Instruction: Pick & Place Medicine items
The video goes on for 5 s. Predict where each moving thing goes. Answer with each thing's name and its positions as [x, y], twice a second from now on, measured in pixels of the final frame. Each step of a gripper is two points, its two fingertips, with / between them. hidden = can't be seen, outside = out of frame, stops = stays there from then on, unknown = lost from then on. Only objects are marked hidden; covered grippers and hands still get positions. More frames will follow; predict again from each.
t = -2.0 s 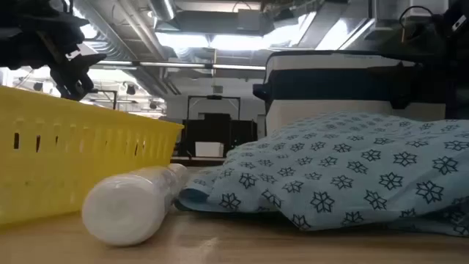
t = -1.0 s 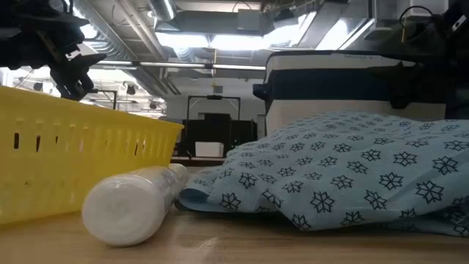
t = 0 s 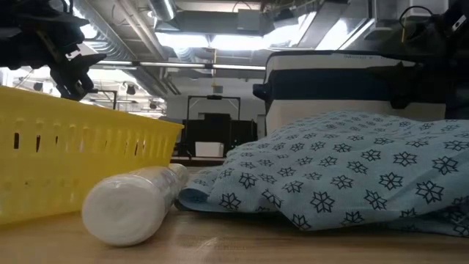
robot's left gripper: [103, 64]/[88, 35] [103, 64]/[88, 35] [103, 64]/[88, 35] [116, 59]/[108, 30] [122, 45]/[121, 22] [122, 48]/[122, 26] [121, 47]/[121, 25] [127, 50]/[125, 25] [95, 57]/[100, 31] [8, 109]/[0, 100] [2, 132]/outside
robot's right gripper: [373, 52]/[362, 69] [360, 48]/[356, 67] [357, 56]/[356, 75] [354, 66]/[355, 85] [354, 68]/[356, 86] stops

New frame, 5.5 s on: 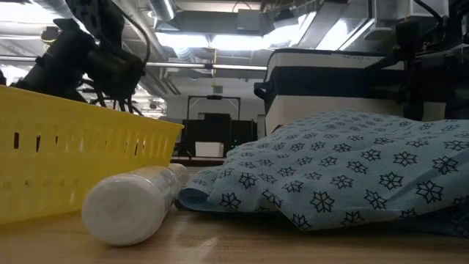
small white pill bottle: hidden hidden hidden hidden [167, 74] hidden hidden [15, 11] hidden hidden hidden
robot's left gripper: [5, 142]/outside outside outside [62, 156]/[63, 156] [184, 39]/[185, 37] outside outside outside outside outside outside
robot's right gripper: [355, 70]/[357, 88] [355, 71]/[357, 88] [354, 75]/[357, 92] [354, 75]/[357, 92] [354, 75]/[357, 92] [361, 44]/[357, 67] [364, 25]/[360, 51] [335, 31]/[336, 57] [314, 19]/[317, 47] [303, 17]/[307, 46] [302, 16]/[306, 45]

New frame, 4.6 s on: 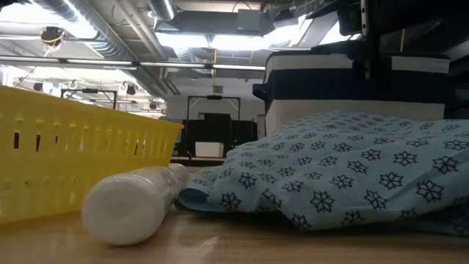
robot's left gripper: outside outside outside [96, 7]/outside [122, 69]/[124, 46] [165, 108]/[161, 96] [160, 139]/[151, 131] [152, 140]/[140, 132] [134, 145]/[118, 136] [120, 148]/[100, 138] [158, 146]/[138, 143]
robot's right gripper: [303, 17]/[307, 46] [302, 16]/[306, 45] [301, 17]/[306, 46] [300, 20]/[304, 48] [296, 25]/[301, 51] stops

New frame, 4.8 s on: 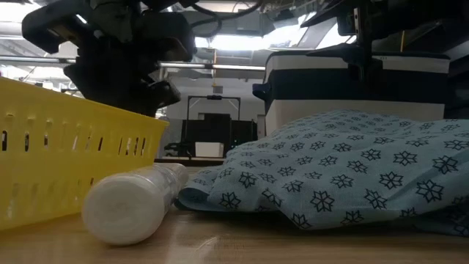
robot's left gripper: [144, 144]/[123, 137] [153, 168]/[130, 164] [148, 161]/[124, 154] [189, 152]/[185, 141] [226, 91]/[218, 71] [224, 95]/[217, 72] [220, 94]/[203, 73] [229, 103]/[233, 89] [183, 61]/[191, 49] [145, 33]/[151, 18] [135, 25]/[137, 8]
robot's right gripper: [297, 26]/[301, 52] [297, 26]/[301, 52] [297, 28]/[302, 54] [297, 28]/[302, 54] [297, 28]/[302, 54] [301, 23]/[305, 50] [299, 28]/[304, 54] outside/[281, 8] outside outside/[166, 60] [82, 95]/[158, 157]

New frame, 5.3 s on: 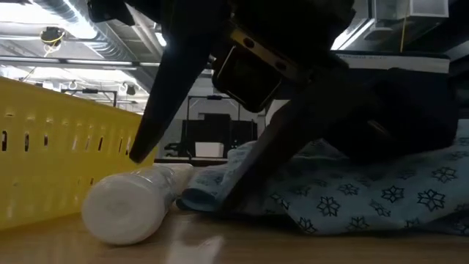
white spray bottle with clear cap: [133, 203] [124, 205] [133, 175] [162, 110] [185, 32] hidden hidden hidden hidden hidden hidden
blue snowflake-patterned cloth: [349, 181] [345, 180] [342, 178] [341, 176] stops
robot's left gripper: [135, 26]/[137, 9] [135, 26]/[137, 9] [135, 26]/[137, 9] [136, 26]/[138, 10] [136, 24]/[136, 7] outside outside outside outside outside outside
robot's right gripper: [131, 139]/[204, 187] [118, 131]/[174, 172] [89, 170]/[156, 218] [107, 191]/[116, 198] [177, 11]/[194, 26] outside outside outside outside outside outside

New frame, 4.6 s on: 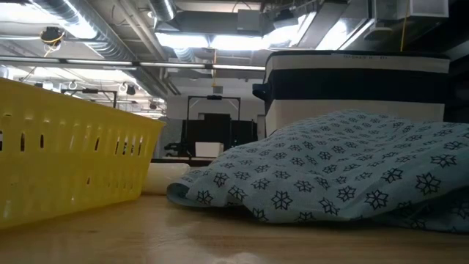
robot's left gripper: outside outside outside outside outside outside outside [16, 11]/outside [118, 80]/[112, 47] [171, 131]/[168, 117] [172, 147]/[169, 138]

